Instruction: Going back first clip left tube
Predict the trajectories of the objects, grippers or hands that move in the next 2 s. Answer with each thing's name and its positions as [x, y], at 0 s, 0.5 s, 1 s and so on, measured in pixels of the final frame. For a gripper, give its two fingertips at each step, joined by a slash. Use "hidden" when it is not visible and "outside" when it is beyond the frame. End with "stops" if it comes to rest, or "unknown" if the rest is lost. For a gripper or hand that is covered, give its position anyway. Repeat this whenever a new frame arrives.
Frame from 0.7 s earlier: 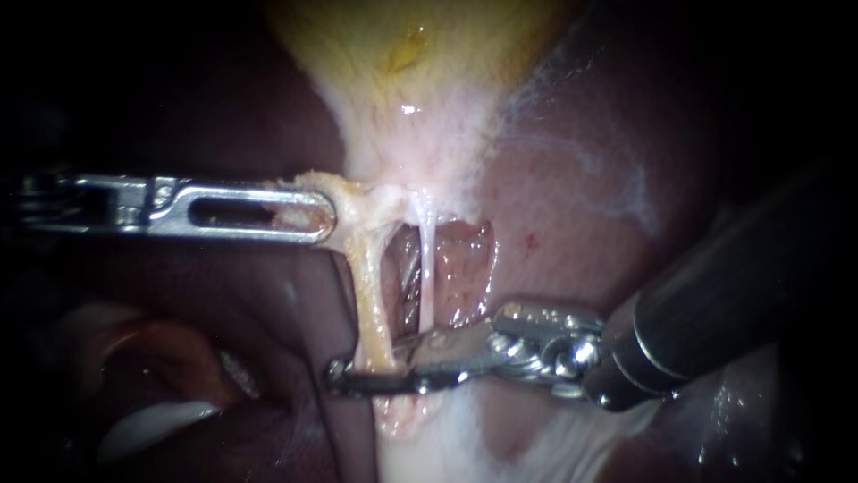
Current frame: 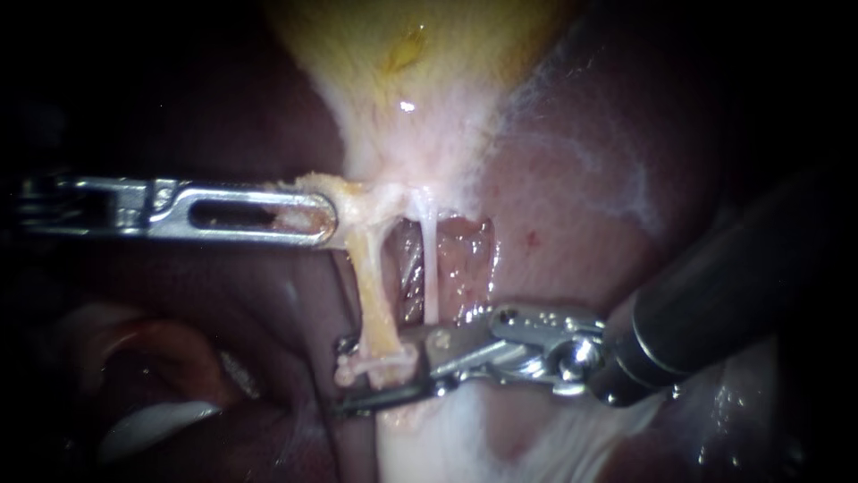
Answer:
translucent surgical clip: [375, 364] [379, 361] [384, 364] [388, 368] [391, 370]
yellowish tissue tube: [374, 295] [375, 295] [384, 300] [394, 306] [401, 310]
left gripper: [337, 223]/[332, 213] [337, 224]/[332, 215] [355, 232]/[351, 222] [373, 240]/[369, 230] [387, 247]/[383, 236]
right gripper: [346, 346]/[334, 405] [394, 306]/[378, 384] [437, 284]/[427, 364] [480, 263]/[477, 344] [515, 246]/[516, 329]

